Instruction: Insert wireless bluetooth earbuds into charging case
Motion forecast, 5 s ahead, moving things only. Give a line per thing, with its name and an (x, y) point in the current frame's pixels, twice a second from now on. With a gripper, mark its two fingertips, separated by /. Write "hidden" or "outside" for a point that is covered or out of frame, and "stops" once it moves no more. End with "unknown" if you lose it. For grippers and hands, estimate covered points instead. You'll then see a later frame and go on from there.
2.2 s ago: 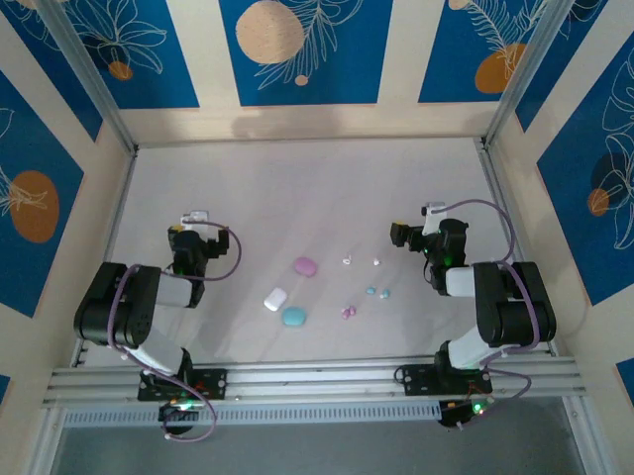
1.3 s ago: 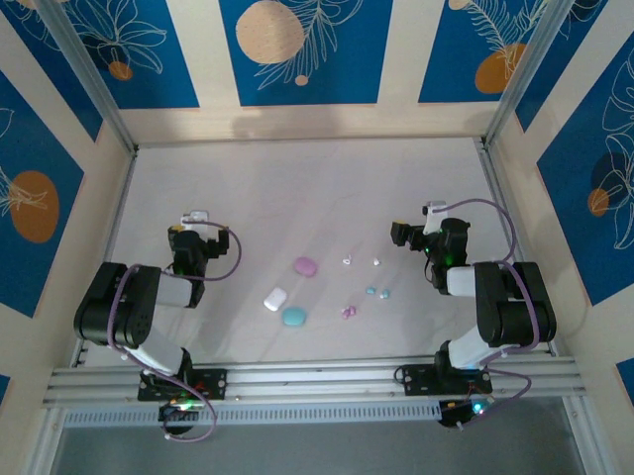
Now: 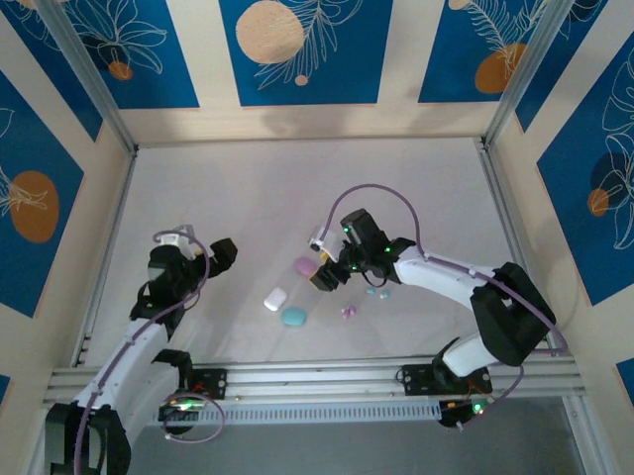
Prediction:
purple earbud charging case: (305, 266) (305, 266) (305, 266) (306, 266) (305, 256) (303, 241) (302, 240) (303, 236) (303, 232) stops
robot's left gripper: (203, 252)/(229, 240) (212, 259)/(236, 247) (212, 257)/(236, 246) (214, 257)/(237, 246) (226, 249)/(245, 241) (272, 244)/(287, 243) (292, 244)/(301, 242) (299, 237)/(302, 236) (299, 226)/(301, 223) stops
robot's right gripper: (317, 267)/(330, 249) (311, 273)/(320, 252) (308, 268)/(316, 250) (310, 269)/(316, 255) (310, 261)/(316, 249) (306, 239)/(312, 226) (304, 242)/(310, 229) (304, 241)/(312, 223) (311, 234)/(319, 213) (309, 226)/(318, 207) (309, 226)/(317, 207)

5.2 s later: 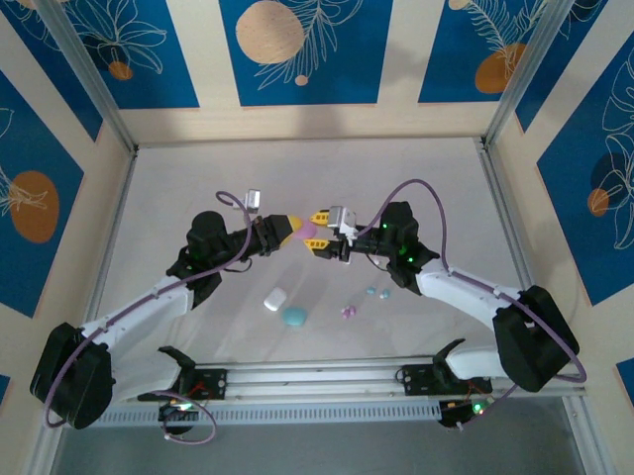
robot's left gripper: (300, 224)/(301, 221) (282, 218)/(297, 229) (289, 221)/(301, 245) (297, 223)/(305, 241) (301, 222)/(307, 239) stops

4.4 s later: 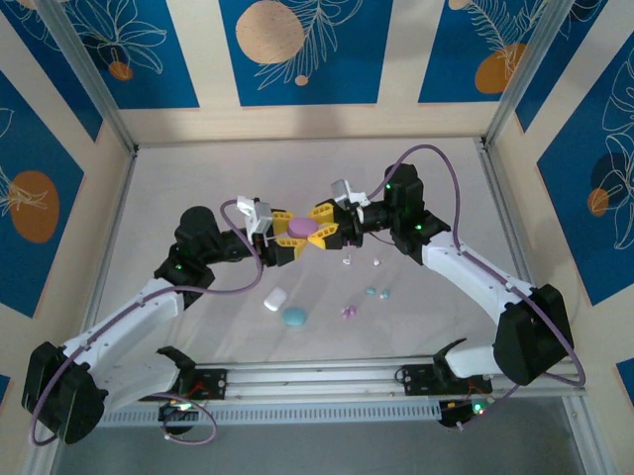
purple earbud charging case: (303, 228) (304, 228) (305, 228) (303, 229) (301, 227) (301, 223) (300, 220) stops
robot's left gripper: (301, 222)/(306, 239) (302, 224)/(306, 238) (303, 229)/(306, 242) (301, 228)/(304, 239) (297, 223)/(302, 234) (300, 219)/(305, 230) (299, 214)/(304, 227) (297, 210)/(305, 229) stops
robot's right gripper: (307, 222)/(307, 210) (307, 224)/(307, 211) (309, 212)/(312, 195) (310, 199)/(319, 183) (327, 204)/(340, 191) (306, 209)/(315, 213) (302, 205)/(305, 209) (303, 201)/(304, 204) stops

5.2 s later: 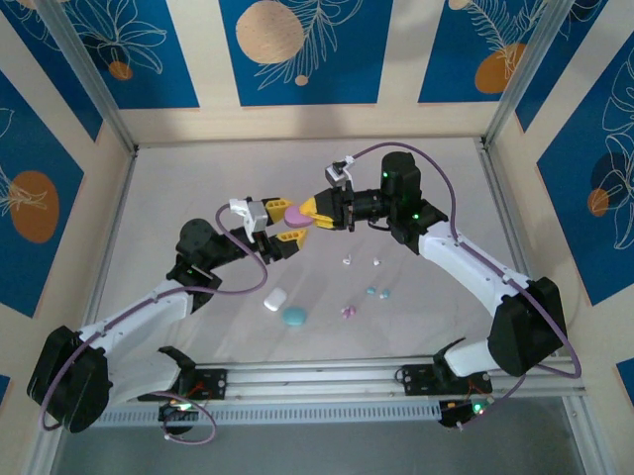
robot's left gripper: (297, 206)/(307, 227) (296, 205)/(306, 225) (298, 206)/(306, 223) (301, 211)/(306, 223) (302, 214)/(307, 225) (303, 216)/(307, 227) (304, 218)/(308, 229) (303, 218)/(307, 229) (294, 223)/(299, 233) (289, 222)/(294, 233) (288, 223)/(294, 233)
robot's right gripper: (303, 198)/(304, 202) (303, 198)/(304, 202) (303, 198)/(304, 202) (308, 195)/(314, 205) (322, 207)/(334, 193) (314, 220)/(326, 202) (319, 204)/(331, 191) (325, 188)/(340, 180) (371, 224)/(380, 227) (362, 296)/(369, 297) (360, 304)/(368, 305)

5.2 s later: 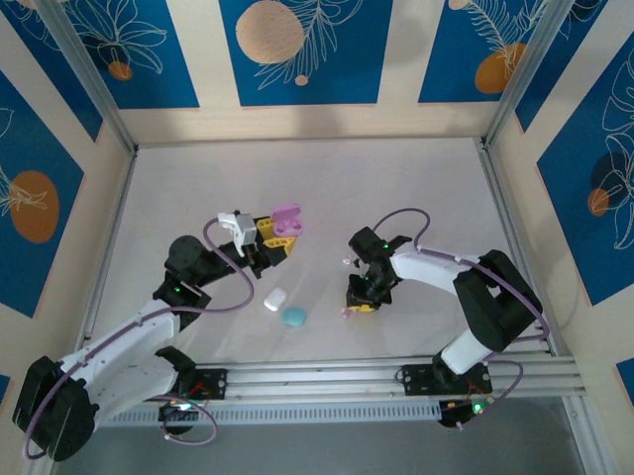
purple earbud: (352, 311) (349, 300) (347, 294) (348, 294) (341, 299) (339, 301) (341, 303) (343, 305) (342, 284) (342, 249) (332, 237)
robot's right gripper: (360, 300)/(368, 301) (355, 290)/(364, 289) (347, 280)/(359, 278) (348, 282)/(359, 280) (340, 287)/(350, 285) (337, 285)/(348, 282) (337, 292)/(345, 287) (340, 295)/(347, 290) (343, 291)/(349, 288) (340, 238)/(344, 240) (332, 220)/(334, 221)

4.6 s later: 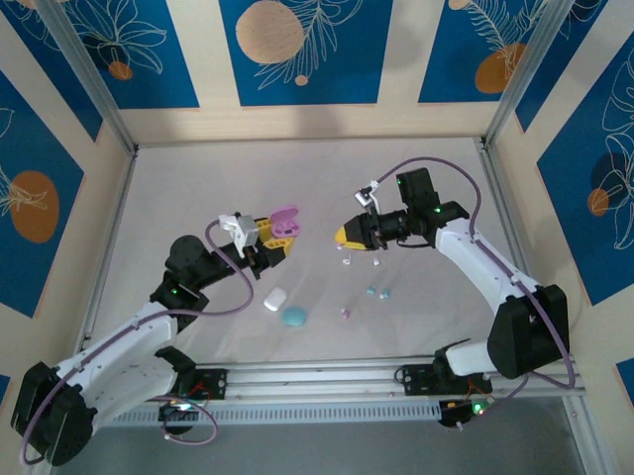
purple earbud charging case: (284, 222) (294, 227) (297, 228) (297, 227) (298, 225) (298, 223) (298, 223) (298, 224) (293, 223) (288, 220) (288, 221)
purple earbud: (340, 246) (330, 235) (313, 235) (309, 233) (305, 231) (304, 230) (304, 230) (304, 231) (300, 230) (295, 226) (295, 226)
robot's left gripper: (284, 224)/(291, 235) (294, 229)/(300, 240) (297, 230)/(302, 241) (298, 229)/(302, 241) (299, 227)/(304, 238) (299, 225)/(304, 236) (299, 226)/(304, 237) (299, 226)/(304, 237) (294, 225)/(300, 237) (289, 222)/(295, 234) (289, 222)/(295, 234)
robot's right gripper: (338, 235)/(341, 237) (327, 219)/(329, 220) (313, 217)/(316, 217) (307, 216)/(311, 216) (307, 213)/(311, 213) (308, 211)/(313, 211) (308, 212)/(316, 211) (309, 211)/(321, 209) (348, 210)/(359, 209) (362, 286)/(372, 289) (351, 303)/(363, 306)

